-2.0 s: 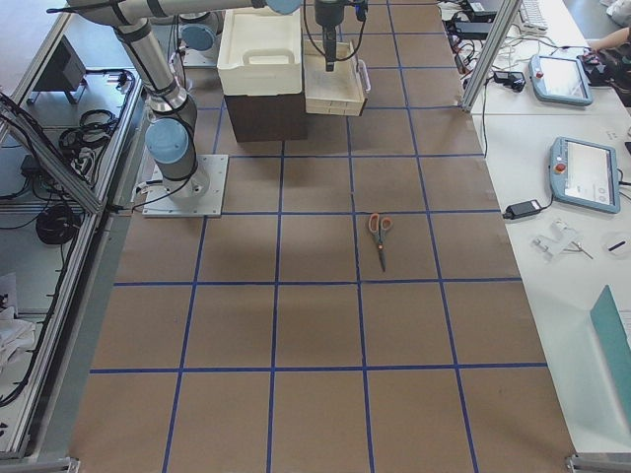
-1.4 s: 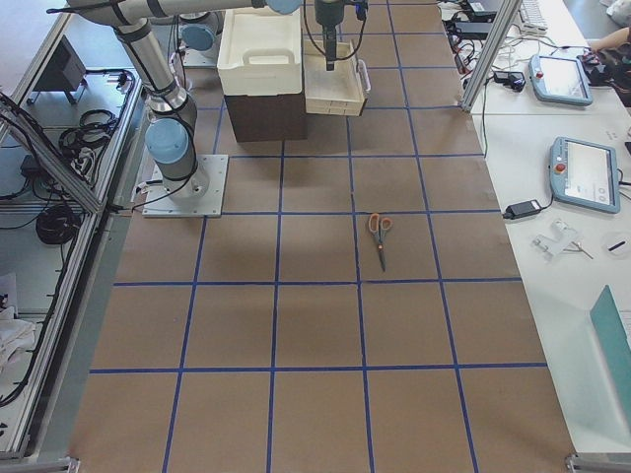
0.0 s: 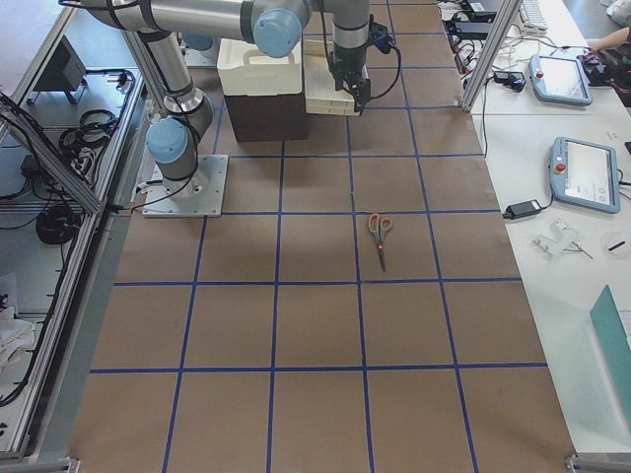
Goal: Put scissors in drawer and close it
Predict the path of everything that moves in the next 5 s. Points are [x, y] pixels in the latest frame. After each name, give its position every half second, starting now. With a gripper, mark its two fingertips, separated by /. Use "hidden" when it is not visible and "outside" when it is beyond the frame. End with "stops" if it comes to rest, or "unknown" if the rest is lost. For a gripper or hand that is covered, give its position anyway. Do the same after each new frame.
orange-handled scissors: [380, 236] [380, 236] [380, 236] [380, 236] [380, 236] [380, 236] [380, 236] [380, 236] [382, 239] [383, 210] [383, 173]
left gripper: [359, 111]/[339, 93] [375, 153]/[350, 140] [392, 195]/[360, 187] [400, 221]/[367, 217] [402, 232]/[371, 232] [401, 238]/[372, 239] [397, 240]/[372, 241] [393, 243]/[373, 244] [387, 245]/[379, 245] [387, 215]/[381, 215] [387, 178]/[381, 178]

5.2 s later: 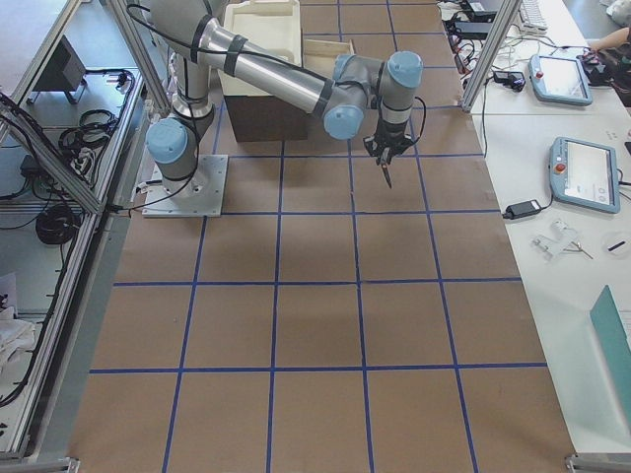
orange-handled scissors: [384, 159] [365, 119] [347, 80] [338, 63] [335, 66] [334, 69] [335, 72] stops
left gripper: [387, 164]/[382, 164] [369, 124]/[363, 124] [351, 85]/[345, 85] [341, 68]/[335, 68] [338, 69]/[332, 69] [344, 72]/[338, 69] [355, 78]/[348, 69] [367, 83]/[358, 69] [364, 86]/[358, 71] [360, 89]/[357, 74] [357, 91]/[356, 76]

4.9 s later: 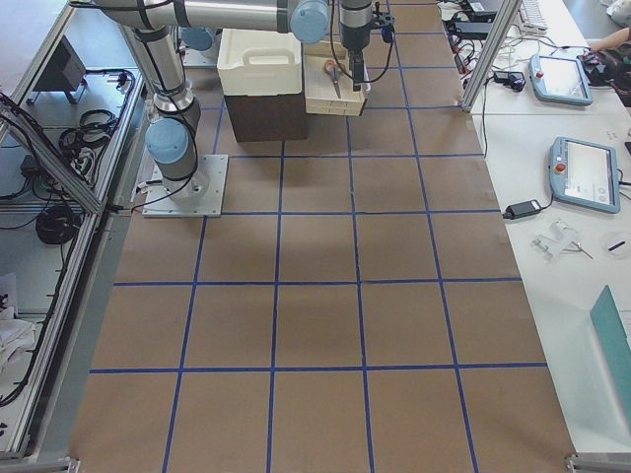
orange-handled scissors: [335, 75] [335, 75] [335, 75] [335, 75] [335, 75] [335, 75] [334, 74] [333, 73] [331, 74] [325, 74] [317, 73]
wooden drawer with white handle: [334, 78] [334, 78] [334, 78] [334, 78] [334, 78] [334, 78] [333, 77] [332, 77] [330, 77] [324, 77] [315, 77]
right gripper: outside [363, 32]/[363, 22] [371, 44]/[370, 33] [377, 61]/[376, 49] [379, 76]/[376, 62] [380, 91]/[377, 76] [375, 97]/[372, 82] [368, 102]/[367, 86] [366, 101]/[365, 85] [362, 97]/[361, 82] [354, 90]/[353, 76]

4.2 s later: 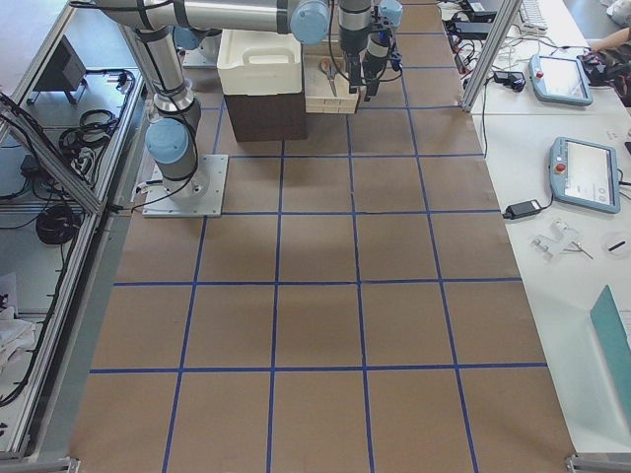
orange-handled scissors: [329, 74] [321, 73] [313, 73] hidden hidden hidden hidden hidden hidden hidden hidden
wooden drawer with white handle: [328, 77] [320, 77] [311, 77] [301, 77] [288, 76] [283, 76] stops
right gripper: [366, 101]/[365, 85] [358, 94]/[357, 79] [350, 87]/[349, 74] [339, 82]/[338, 68] [326, 77]/[325, 64] [322, 75]/[322, 61] [324, 74]/[324, 60] outside outside outside outside

